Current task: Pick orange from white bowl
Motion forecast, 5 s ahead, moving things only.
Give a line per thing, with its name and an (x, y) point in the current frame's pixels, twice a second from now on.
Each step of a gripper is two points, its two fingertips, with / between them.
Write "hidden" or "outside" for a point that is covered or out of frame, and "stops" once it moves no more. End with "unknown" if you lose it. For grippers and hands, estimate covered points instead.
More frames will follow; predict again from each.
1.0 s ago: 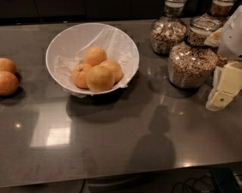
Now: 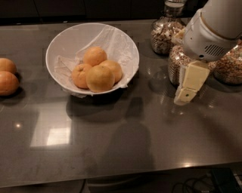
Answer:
robot gripper with cream fingers: (179, 102)/(173, 41) (167, 101)/(158, 40) (156, 98)/(148, 40) (143, 95)/(135, 39) (127, 92)/(115, 38) (120, 91)/(109, 38) (118, 91)/(107, 39) (114, 92)/(101, 41) (113, 91)/(100, 42) (109, 90)/(98, 45) (105, 88)/(96, 50)

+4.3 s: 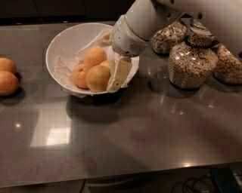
robot gripper with cream fingers: (111, 90)/(99, 43) (107, 89)/(96, 48) (103, 87)/(94, 54) (101, 86)/(93, 58) (100, 87)/(93, 60) (100, 88)/(93, 61) (100, 89)/(93, 63) (101, 90)/(93, 63) (101, 90)/(94, 63) (100, 90)/(94, 65) (100, 90)/(94, 66)

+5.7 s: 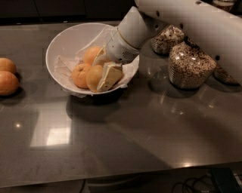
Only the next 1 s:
large yellowish orange: (100, 78) (103, 73) (104, 64)
robot gripper with cream fingers: (100, 90)/(94, 66) (104, 84)/(97, 60) (106, 76)/(97, 51)

